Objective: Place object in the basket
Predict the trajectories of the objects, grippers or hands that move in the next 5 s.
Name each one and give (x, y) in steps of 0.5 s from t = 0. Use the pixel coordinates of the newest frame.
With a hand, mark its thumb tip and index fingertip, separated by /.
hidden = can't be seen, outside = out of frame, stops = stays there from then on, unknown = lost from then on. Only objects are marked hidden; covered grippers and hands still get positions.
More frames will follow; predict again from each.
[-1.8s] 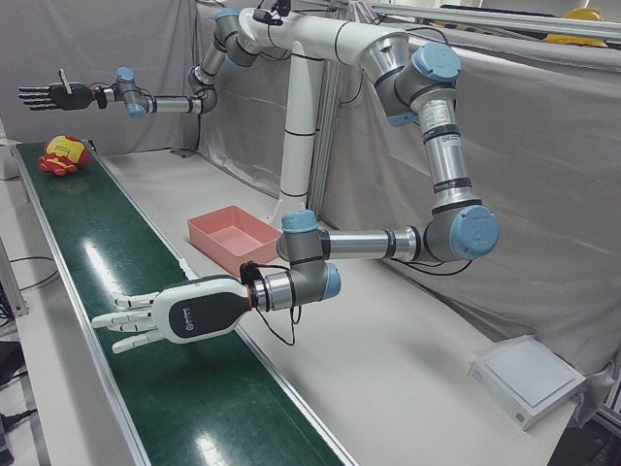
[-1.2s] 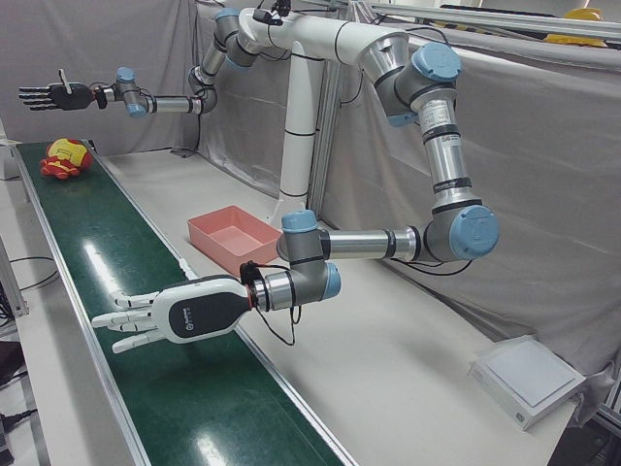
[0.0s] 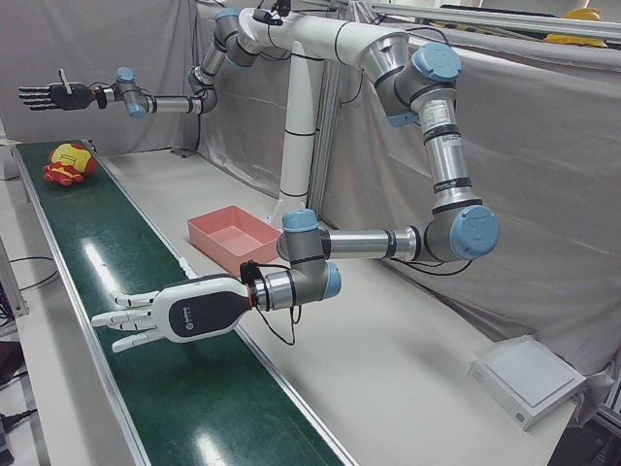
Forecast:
red and yellow plush toy: (71, 164) (72, 167) (73, 169) (75, 172) (77, 174) (79, 177) (80, 180) (82, 183) (84, 186) (86, 189) (88, 192)
right robot hand: (181, 259)/(112, 293) (181, 258)/(111, 292) (182, 256)/(111, 288) (182, 253)/(112, 284) (182, 252)/(113, 282) (182, 251)/(113, 282) (182, 251)/(113, 281) (182, 251)/(113, 281) (182, 250)/(113, 280) (182, 247)/(113, 275) (182, 244)/(113, 271)

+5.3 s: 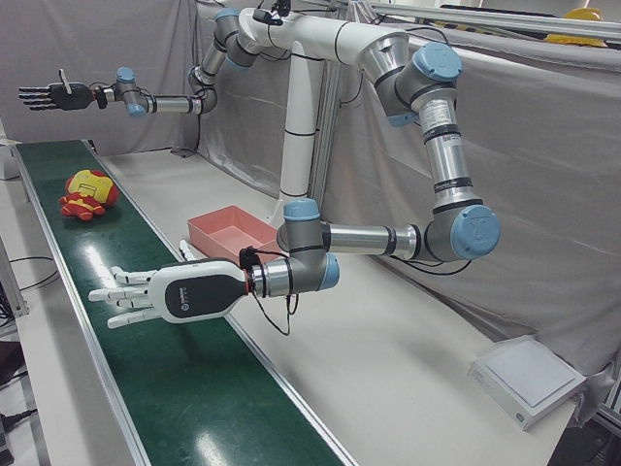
red and yellow plush toy: (89, 194) (92, 197) (94, 201) (97, 204) (99, 208) (102, 212) (104, 217) (107, 221) (109, 225) (112, 229) (115, 234)

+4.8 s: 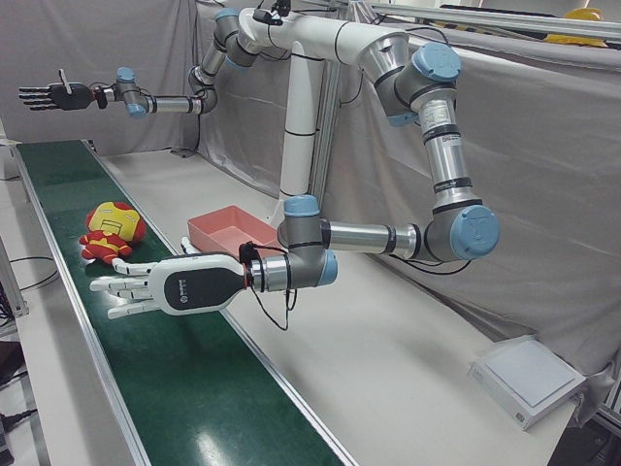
red and yellow plush toy: (114, 232) (117, 237) (120, 242) (122, 247) (125, 252) (128, 258) (131, 263) (134, 268) (137, 274) (142, 277) (148, 277)
right robot hand: (184, 239)/(115, 261) (184, 240)/(115, 262) (184, 240)/(115, 263) (182, 240)/(114, 262) (177, 239)/(109, 259) (167, 237)/(96, 253) (163, 237)/(91, 253) (163, 238)/(93, 256) (164, 241)/(98, 261) (166, 243)/(105, 262) (166, 244)/(112, 261)

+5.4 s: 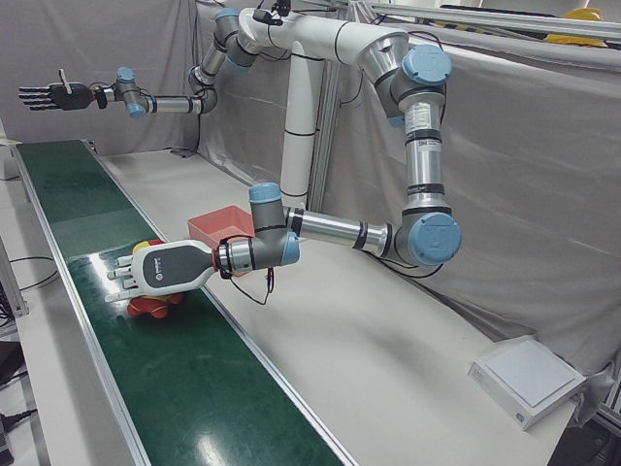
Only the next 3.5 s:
red and yellow plush toy: (153, 278) (170, 243) (189, 215) (214, 215) (240, 214) (249, 220) (249, 231) (248, 242)
right robot hand: (166, 245)/(117, 260) (179, 216)/(137, 224) (195, 193)/(159, 196) (220, 195)/(190, 198) (245, 196)/(220, 201) (258, 195)/(229, 202) (262, 192)/(224, 201) (266, 189)/(219, 201)

